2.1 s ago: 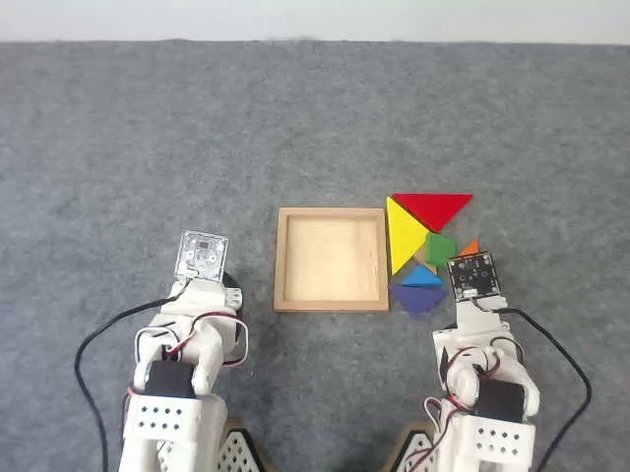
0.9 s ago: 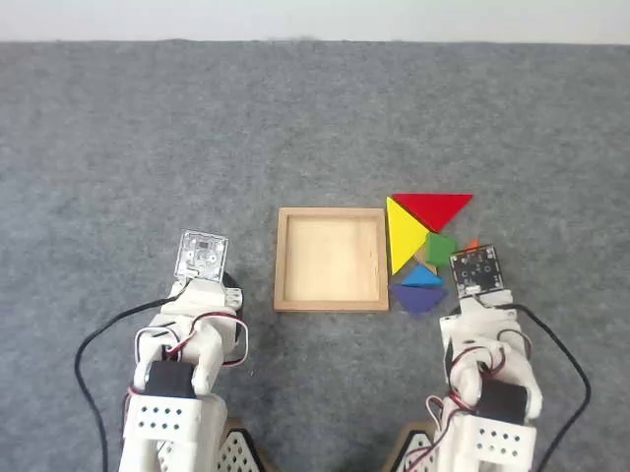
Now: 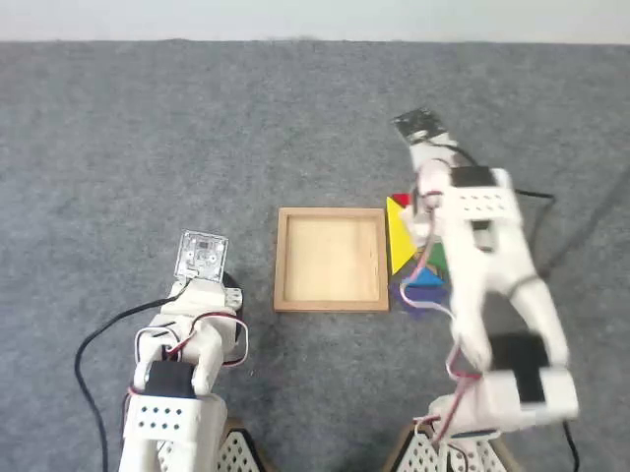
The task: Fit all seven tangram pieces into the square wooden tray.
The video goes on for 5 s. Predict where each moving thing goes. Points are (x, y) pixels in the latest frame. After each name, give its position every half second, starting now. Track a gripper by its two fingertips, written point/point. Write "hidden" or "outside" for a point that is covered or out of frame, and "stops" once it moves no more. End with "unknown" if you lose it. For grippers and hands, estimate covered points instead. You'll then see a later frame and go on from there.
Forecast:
large yellow triangle: (404, 234) (404, 234) (411, 234) (423, 234) (426, 233) (426, 233) (427, 231) (426, 232) (426, 231) (424, 233) (418, 242)
small tan triangle: (425, 260) (425, 260) hidden (441, 265) (443, 265) (443, 265) (445, 265) (445, 265) (445, 265) (445, 265) hidden
right gripper: (421, 217)/(431, 214) (396, 236)/(429, 227) (398, 240)/(439, 231) (411, 240)/(449, 234) (414, 241)/(447, 234) (415, 241)/(446, 233) (418, 239)/(444, 231) (418, 235)/(441, 225) (416, 226)/(439, 215) (419, 227)/(441, 217) (417, 237)/(442, 226)

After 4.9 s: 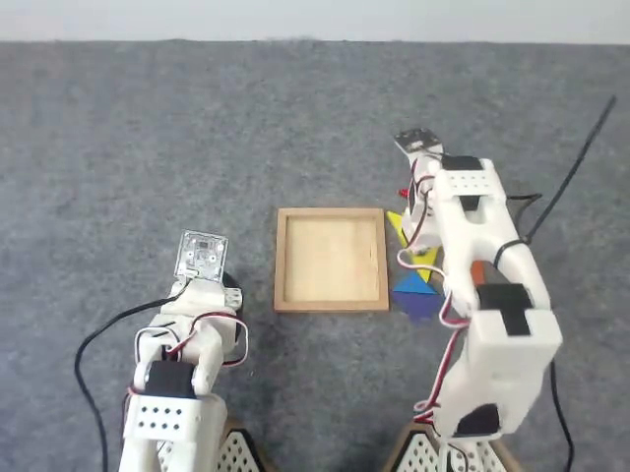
right gripper: (419, 235)/(443, 225) (409, 245)/(436, 229) (411, 242)/(438, 226) (413, 240)/(439, 224) (412, 238)/(439, 223) (408, 237)/(435, 221) (412, 243)/(440, 227) (412, 244)/(439, 228) (414, 245)/(438, 230) (414, 243)/(438, 229) (413, 231)/(436, 218)

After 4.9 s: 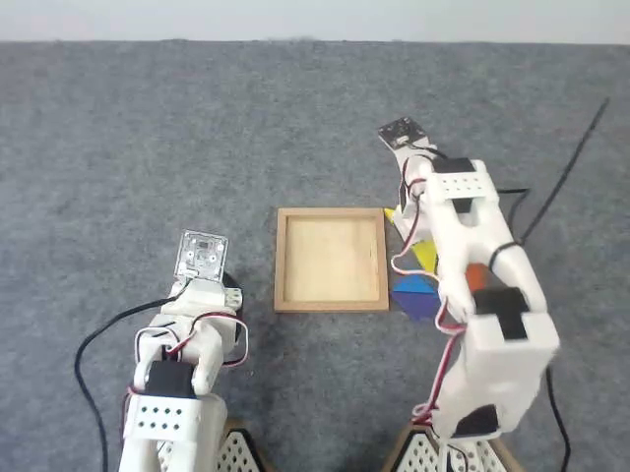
large yellow triangle: (419, 235) (417, 231) (418, 233) (417, 232) (418, 233) (421, 241) (422, 248) stops
large red triangle: (439, 205) (440, 202) (441, 200) (442, 198) (442, 196) (443, 192) stops
right gripper: (414, 232)/(437, 219) (406, 227)/(432, 212) (409, 252)/(436, 236) (405, 243)/(434, 227) (405, 227)/(436, 211) (407, 240)/(440, 225) (409, 251)/(443, 235) (408, 254)/(442, 238) (406, 256)/(441, 240) (406, 255)/(441, 240) (409, 249)/(444, 235)

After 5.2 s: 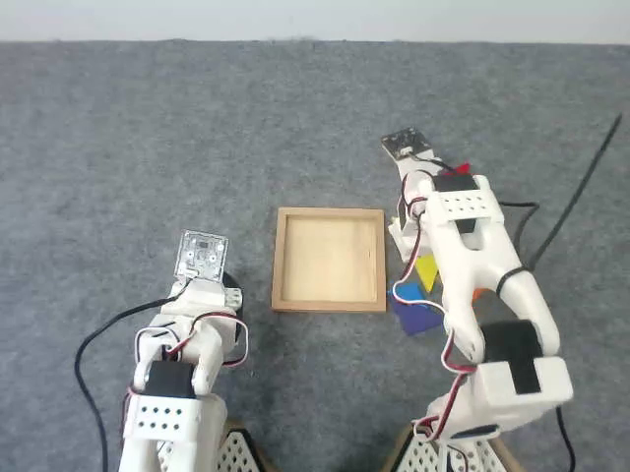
large yellow triangle: (424, 251) (423, 251) (424, 249) (429, 254) (435, 263) (431, 269) (421, 278) (421, 278) (431, 275) (433, 280) (430, 284)
orange parallelogram: (474, 277) (474, 277) (474, 277) (476, 280) (481, 287) (485, 294) stops
purple triangle: (414, 316) (414, 316) (414, 316) (414, 316) (414, 317) (410, 325) (406, 331) stops
small tan triangle: (448, 278) hidden hidden hidden (452, 285) hidden (459, 291) hidden hidden hidden hidden
right gripper: (409, 247)/(445, 233) (407, 250)/(442, 235) (409, 244)/(444, 229) (413, 245)/(449, 232) (419, 257)/(456, 248) (415, 260)/(452, 252) (403, 269)/(441, 257) (400, 276)/(437, 264) (415, 270)/(450, 263) (416, 276)/(442, 270) (418, 272)/(435, 269)

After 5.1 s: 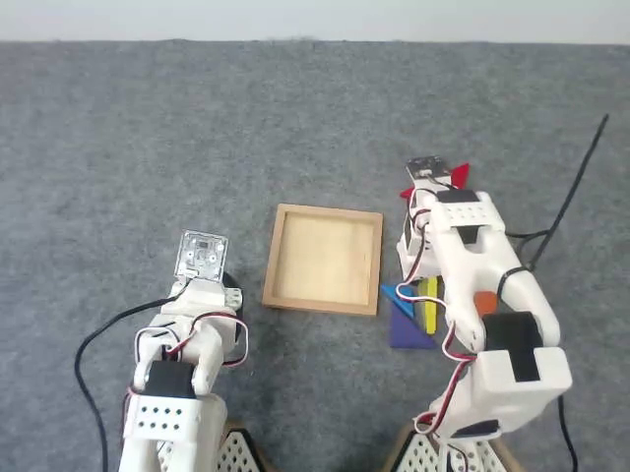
large yellow triangle: (429, 285) (414, 266) (368, 239) (328, 245) (335, 249) (348, 252) (348, 252) (348, 252) (346, 250) (341, 247) (338, 250)
right gripper: (418, 271)/(434, 268) (406, 252)/(420, 248) (359, 227)/(372, 222) (316, 235)/(332, 226) (320, 233)/(344, 221) (342, 220)/(364, 210) (350, 240)/(364, 233) (373, 259)/(382, 255) (374, 246)/(382, 242) (356, 231)/(364, 227) (316, 236)/(324, 231)

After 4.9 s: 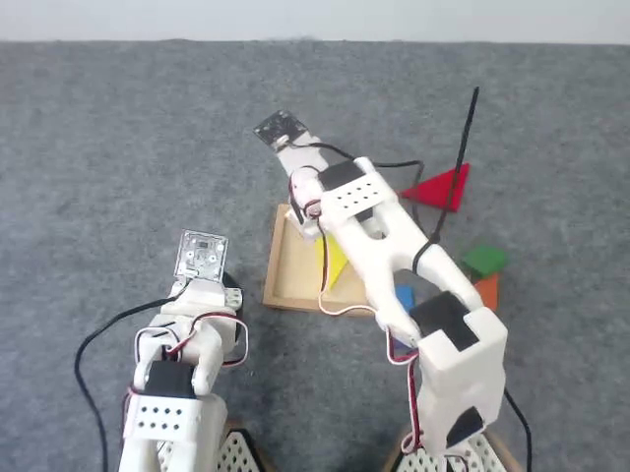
large yellow triangle: (337, 249) (343, 253) (347, 253) (349, 253) (348, 254) (349, 255) (350, 255) (347, 254) (343, 253) (345, 256) (353, 259)
right gripper: (317, 232)/(325, 227) (311, 252)/(319, 247) (343, 242)/(351, 238) (359, 227)/(367, 223) (334, 236)/(342, 232) (344, 249)/(352, 244) (384, 254)/(392, 250) (370, 243)/(378, 239) (357, 231)/(365, 227) (328, 244)/(336, 239) (328, 251)/(336, 246)

